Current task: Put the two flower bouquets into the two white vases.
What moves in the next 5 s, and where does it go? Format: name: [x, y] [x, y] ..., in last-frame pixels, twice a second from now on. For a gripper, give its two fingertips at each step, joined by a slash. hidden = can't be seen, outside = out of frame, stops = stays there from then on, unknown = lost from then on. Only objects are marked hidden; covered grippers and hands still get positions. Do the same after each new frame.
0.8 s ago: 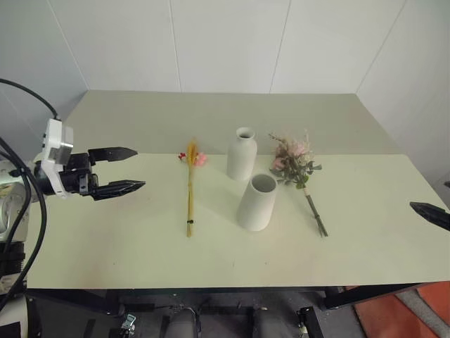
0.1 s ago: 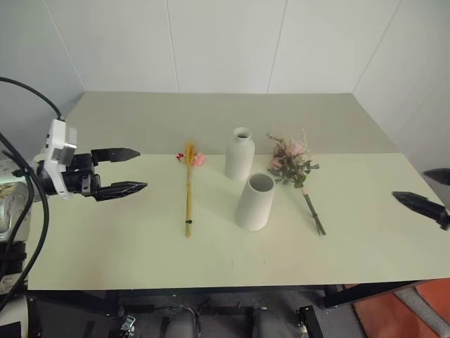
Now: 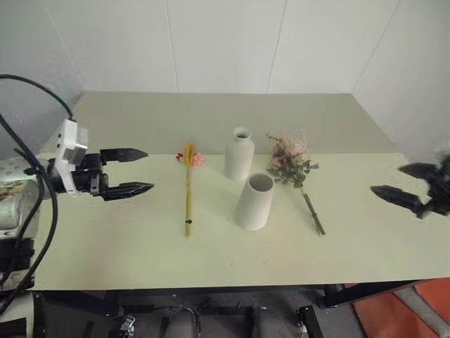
pink rose bouquet with greenery: [297, 174] [296, 174] [296, 174] [295, 170] [279, 102] [264, 34] [243, 61] [238, 80] stops
left gripper: [148, 155]/[155, 185] [155, 157]/[161, 188] [162, 159]/[167, 191] [167, 162]/[172, 193] [163, 162]/[168, 193] [158, 161]/[165, 192] [157, 162]/[164, 193] [155, 157]/[168, 184] [163, 170]/[179, 186] [174, 188]/[192, 192] [185, 194]/[196, 193]
right gripper: [398, 168]/[371, 188] [365, 175]/[346, 190] [332, 182]/[321, 191] [305, 183]/[302, 187] [279, 120]/[275, 121] [252, 56]/[248, 56] [243, 81]/[232, 83] [276, 100]/[255, 110] [315, 120]/[294, 138] [352, 142]/[333, 167] [380, 157]/[362, 185]

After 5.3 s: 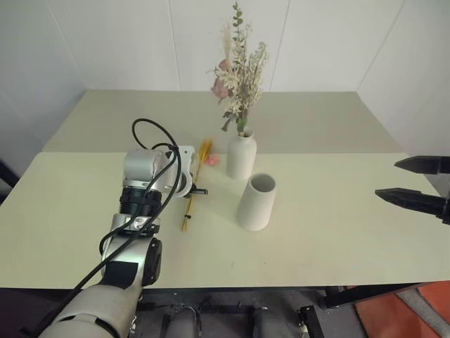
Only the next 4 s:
yellow wheat bouquet: [198, 179] [189, 65] [250, 66] [266, 71] [278, 95] [270, 119] [266, 134] stops
left gripper: [191, 192]/[195, 193] [200, 96]/[204, 98] [253, 106]/[257, 108] [267, 112]/[271, 116] [262, 137]/[266, 151] [199, 148]/[206, 170] [140, 131]/[152, 154] [117, 113]/[139, 137] [120, 122]/[139, 149]
right gripper: [394, 165]/[375, 192] [401, 183]/[385, 211] [405, 191]/[387, 223] [412, 187]/[389, 219] [412, 188]/[388, 219] [414, 182]/[391, 213] [415, 172]/[393, 202] [407, 163]/[385, 193] [397, 165]/[376, 195]

